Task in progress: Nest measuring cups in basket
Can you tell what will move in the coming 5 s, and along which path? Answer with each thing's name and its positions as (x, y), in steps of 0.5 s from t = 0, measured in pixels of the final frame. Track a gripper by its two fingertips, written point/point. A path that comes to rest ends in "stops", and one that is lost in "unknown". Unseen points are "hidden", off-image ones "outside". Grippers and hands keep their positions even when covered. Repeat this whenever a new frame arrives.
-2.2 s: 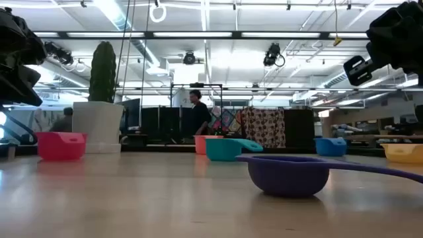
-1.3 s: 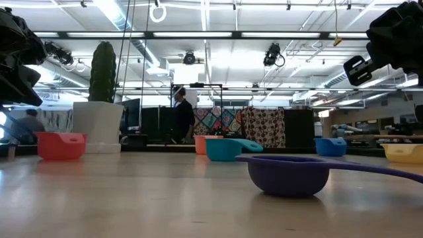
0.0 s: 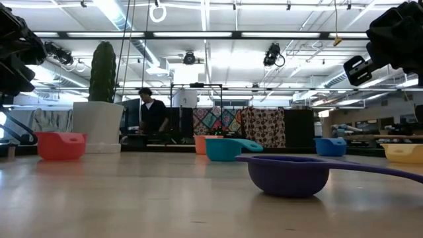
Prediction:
robot's left gripper: (31, 87)/(13, 77) (5, 85)/outside (2, 71)/outside (59, 7)/outside outside (106, 27)/(106, 27) (155, 51)/(155, 51) (176, 86)/(177, 85) (190, 77)/(190, 76) (192, 70)/(192, 69) (188, 73)/(188, 73)
robot's right gripper: (366, 32)/(365, 34) (366, 32)/(365, 34) (366, 32)/(365, 34) (366, 32)/(365, 34) (366, 32)/(365, 34) (366, 32)/(365, 34) (366, 32)/(365, 34) (366, 32)/(365, 34) (345, 37)/(344, 38) (327, 47)/(326, 48) (322, 35)/(322, 36)

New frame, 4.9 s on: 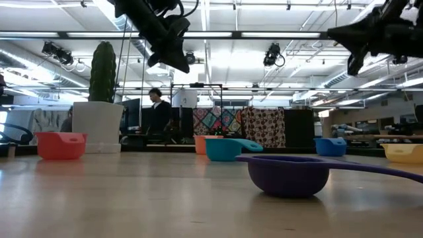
robot's right gripper: (325, 33)/(324, 34) (314, 48)/(314, 49) (307, 61)/(307, 62) (301, 84)/(305, 87) (302, 92)/(308, 94) (306, 113)/(312, 113) (316, 133)/(322, 132) (319, 137)/(325, 136) (319, 136)/(325, 136) (313, 136)/(320, 136) (273, 132)/(280, 133)

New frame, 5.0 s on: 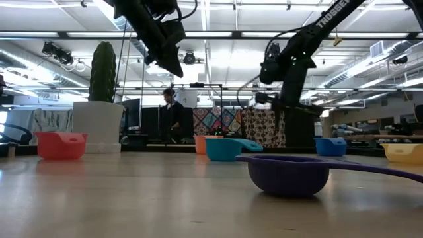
robot's right gripper: (273, 132)/(280, 133) (275, 133)/(280, 134) (303, 136)/(304, 136) (320, 136)/(323, 136) (317, 137)/(322, 136) (318, 137)/(323, 136) (320, 137)/(325, 136) (319, 137)/(325, 136) (315, 137)/(320, 137) (281, 135)/(283, 136) (246, 120)/(248, 121)

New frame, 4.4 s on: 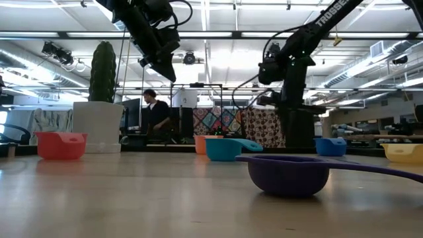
robot's left gripper: (175, 81)/(176, 81) (175, 81)/(175, 81) (177, 82)/(177, 82) (192, 100)/(192, 100) (199, 104)/(201, 102) (208, 113)/(214, 108) (205, 111)/(208, 110) (202, 117)/(199, 119) (198, 135)/(194, 138) (205, 129)/(201, 133) (207, 129)/(203, 132)
robot's right gripper: (283, 136)/(287, 136) (252, 125)/(255, 126) (239, 117)/(242, 119) (237, 87)/(238, 89) (247, 57)/(248, 58) (249, 55)/(250, 56) stops

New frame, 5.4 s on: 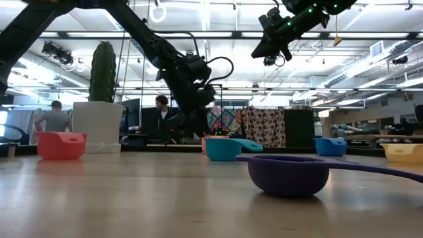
orange measuring cup: (215, 144) (218, 142) (222, 139) (221, 140) (217, 143) (218, 140) (217, 141) (215, 142) stops
robot's left gripper: (208, 134)/(204, 137) (210, 142)/(207, 145) (216, 144)/(216, 145) (217, 141)/(217, 141) (213, 144)/(212, 145) (214, 139)/(213, 140) (212, 141)/(210, 142) (212, 142)/(211, 142) (212, 141)/(209, 143) (213, 120)/(211, 123) (210, 99)/(208, 101)
robot's right gripper: (251, 56)/(252, 57) (251, 56)/(252, 57) (251, 56)/(252, 57) (251, 56)/(252, 57) (251, 56)/(252, 58) (263, 60)/(264, 61) (270, 59)/(271, 60) (270, 59)/(271, 59) (270, 59)/(271, 60) (294, 76)/(295, 77) (324, 81)/(326, 81)

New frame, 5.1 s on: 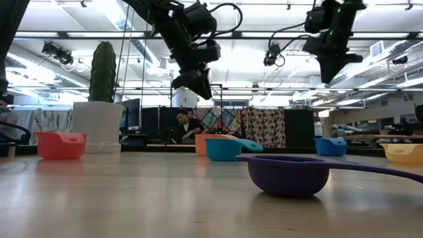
robot's right gripper: (322, 84)/(325, 85) (326, 106)/(333, 106) (328, 118)/(335, 118) (324, 130)/(331, 130) (329, 133)/(333, 132) (332, 138)/(337, 137) (333, 139)/(338, 139) (337, 139)/(338, 139) (338, 139)/(338, 139) (341, 138)/(341, 138) (334, 134)/(334, 134)

